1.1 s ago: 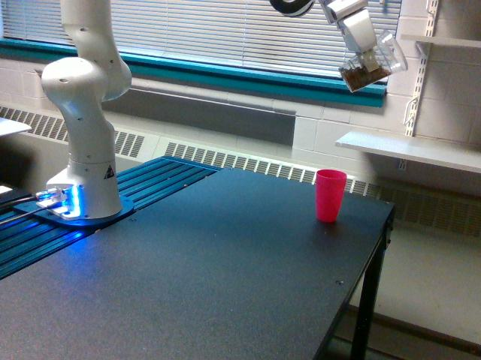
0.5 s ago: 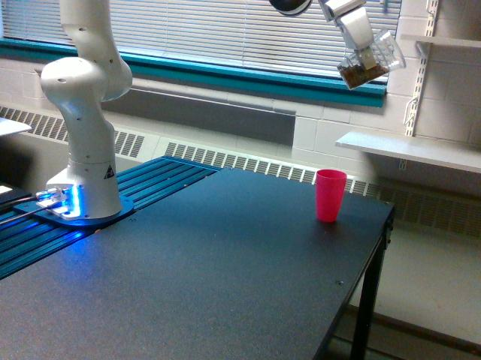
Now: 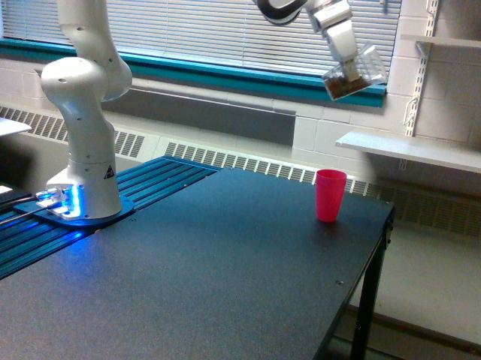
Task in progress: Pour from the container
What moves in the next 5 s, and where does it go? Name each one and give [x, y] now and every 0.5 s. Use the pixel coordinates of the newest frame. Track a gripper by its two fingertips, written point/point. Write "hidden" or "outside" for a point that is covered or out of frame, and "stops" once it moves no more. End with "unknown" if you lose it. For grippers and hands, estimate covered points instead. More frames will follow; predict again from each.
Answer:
clear plastic cup: [356, 73] [336, 89] [322, 104] [310, 119] [305, 128] [303, 136] [305, 144] [307, 148] [306, 150] stops
brown beans: [345, 87] [326, 103] [311, 116] [300, 129] [294, 137] [293, 144] [295, 150] [299, 154] [299, 157] [299, 159] [301, 161]
gripper: [352, 79]/[352, 79] [333, 96]/[333, 96] [317, 109]/[317, 109] [308, 123]/[308, 122] [301, 134]/[301, 133] [300, 139]/[300, 138] [302, 147]/[302, 146] [303, 150]/[303, 149] stops

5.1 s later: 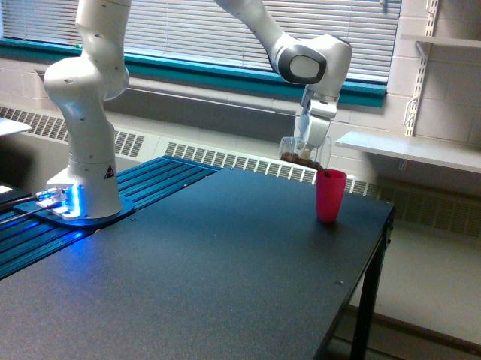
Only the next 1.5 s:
clear plastic cup: [306, 153] [305, 154] [311, 153] [317, 153]
brown beans: [301, 161] [308, 169] hidden hidden
gripper: [302, 154]/[302, 153] [301, 155]/[301, 154] [305, 156]/[305, 155] [313, 154]/[312, 154]

